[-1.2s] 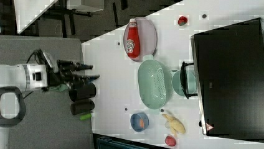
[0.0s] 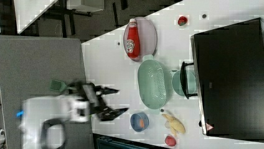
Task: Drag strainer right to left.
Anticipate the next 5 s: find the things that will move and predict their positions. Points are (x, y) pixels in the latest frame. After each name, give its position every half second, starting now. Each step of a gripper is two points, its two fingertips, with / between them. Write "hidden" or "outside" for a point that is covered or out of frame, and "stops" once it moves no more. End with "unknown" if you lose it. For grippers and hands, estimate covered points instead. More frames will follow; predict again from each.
green oval strainer: (152, 84) (152, 84) (152, 84) (151, 84) (146, 85) (141, 87) (136, 88) (129, 87) (122, 86) (117, 86) (114, 87)
black two-finger gripper: (119, 91)/(129, 109) (135, 84)/(141, 101) (150, 81)/(154, 98) (159, 84)/(162, 101) (153, 84)/(156, 100) (145, 85)/(146, 100) (136, 86)/(138, 100) (128, 85)/(130, 99) (121, 84)/(122, 98) (115, 84)/(116, 97) (112, 84)/(113, 98)

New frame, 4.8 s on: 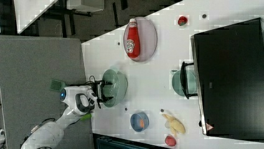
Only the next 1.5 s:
black two-finger gripper: (113, 84)/(113, 97) (112, 85)/(113, 98) (97, 80)/(100, 94) (83, 74)/(87, 91)

